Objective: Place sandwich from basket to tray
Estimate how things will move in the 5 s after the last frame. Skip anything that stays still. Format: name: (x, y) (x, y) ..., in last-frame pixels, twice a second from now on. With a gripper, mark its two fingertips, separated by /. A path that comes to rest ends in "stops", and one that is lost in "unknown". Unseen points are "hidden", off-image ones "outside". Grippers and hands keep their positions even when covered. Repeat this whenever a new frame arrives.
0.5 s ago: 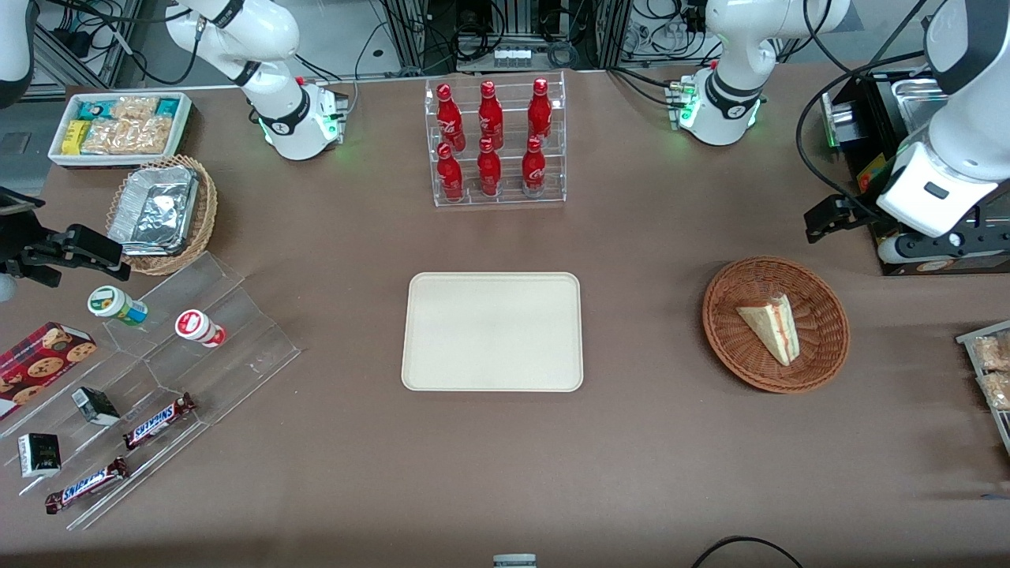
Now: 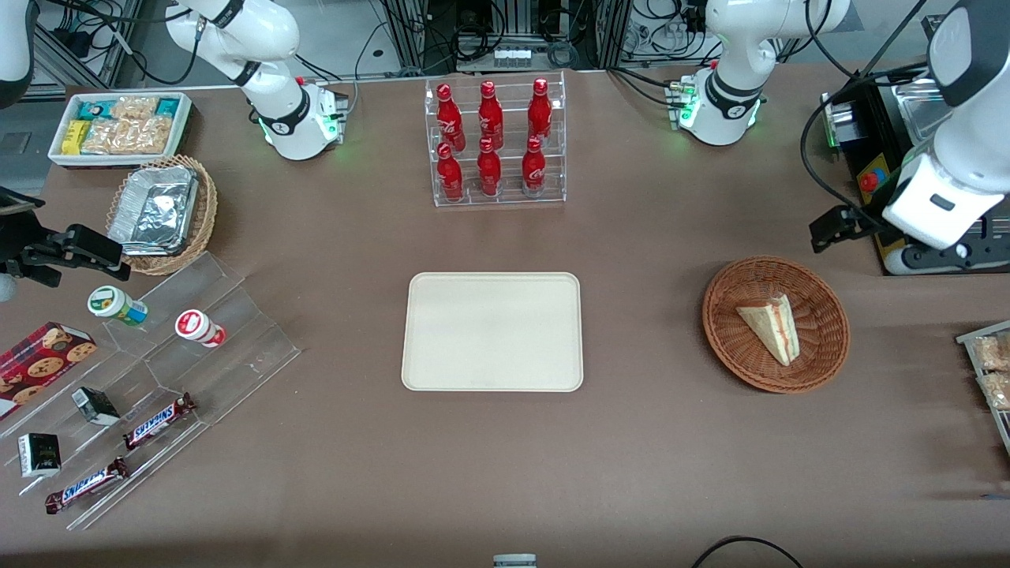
triangular sandwich: (772, 327) (772, 327) (772, 327) (772, 327) (772, 327) (772, 327) (772, 329) (772, 331) (769, 333) (758, 336) (676, 336)
gripper: (817, 248)/(879, 241) (843, 299)/(897, 283) (803, 336)/(842, 308) (770, 341)/(804, 313) (761, 333)/(793, 306) (774, 328)/(807, 301) (768, 324)/(800, 298) (768, 322)/(787, 305) (774, 321)/(783, 313) (767, 316)/(773, 312) (673, 304)/(680, 301)

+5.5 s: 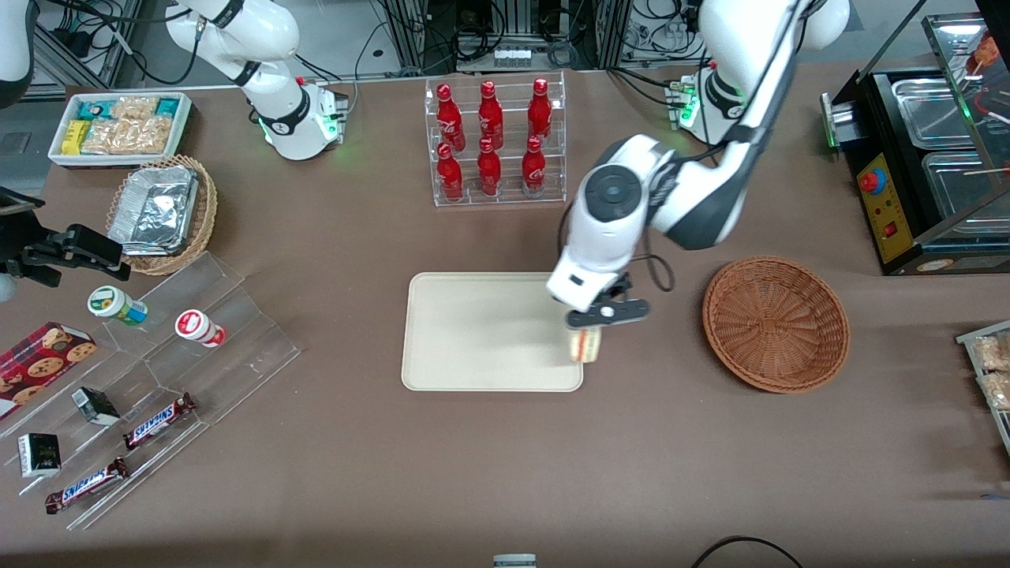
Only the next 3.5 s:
triangular sandwich: (584, 336) (540, 333) (530, 332) stops
gripper: (583, 306)/(590, 305) (536, 302)/(543, 302) (533, 312)/(539, 312) (524, 320)/(551, 317) (590, 311)/(640, 296) (697, 270)/(752, 245) (807, 225)/(871, 211) (879, 177)/(948, 167)

